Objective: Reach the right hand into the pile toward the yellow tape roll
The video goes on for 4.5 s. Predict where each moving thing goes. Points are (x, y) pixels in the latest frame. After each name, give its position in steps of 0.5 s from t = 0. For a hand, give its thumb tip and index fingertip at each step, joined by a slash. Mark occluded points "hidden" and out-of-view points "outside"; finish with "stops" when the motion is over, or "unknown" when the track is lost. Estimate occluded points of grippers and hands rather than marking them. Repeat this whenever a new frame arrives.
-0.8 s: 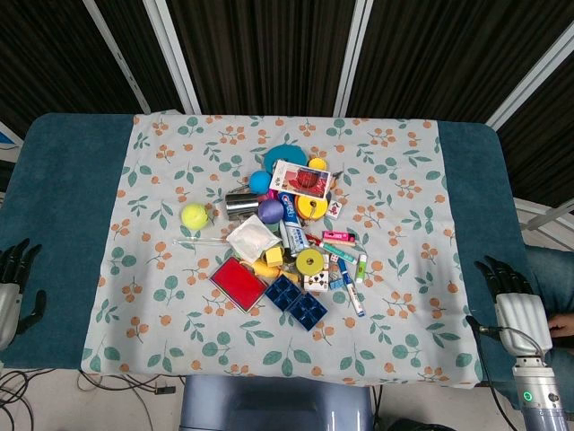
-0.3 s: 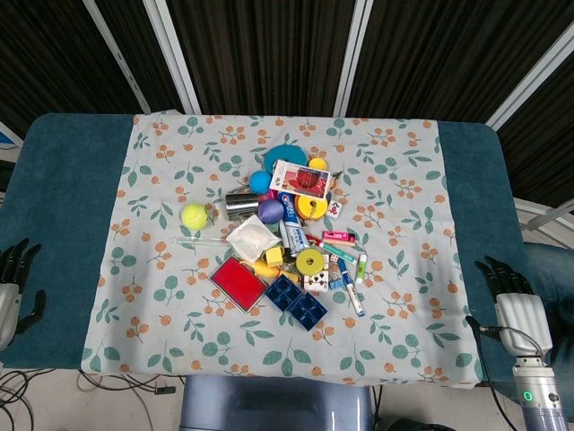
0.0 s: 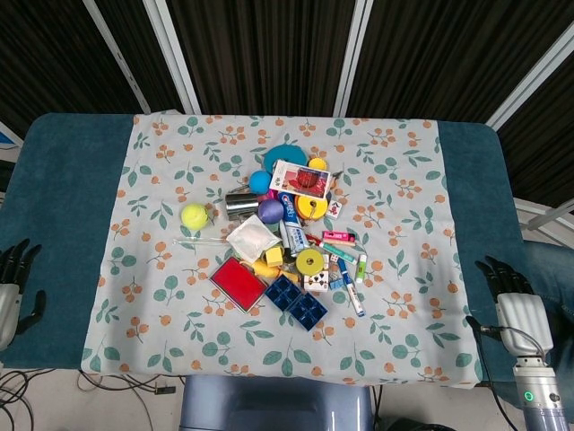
yellow tape roll: (309, 262) (309, 262) (309, 262) (309, 262) (309, 262) (309, 262) (309, 262) (309, 261) (309, 254) (317, 247)
right robot hand: (467, 318)/(475, 262) (452, 320)/(457, 263) (420, 312)/(421, 254) (371, 295)/(366, 237) (337, 286)/(332, 232) (318, 280)/(313, 229) (311, 277)/(305, 230) (309, 277)/(305, 235) (307, 269)/(308, 237) (314, 263)/(317, 231)

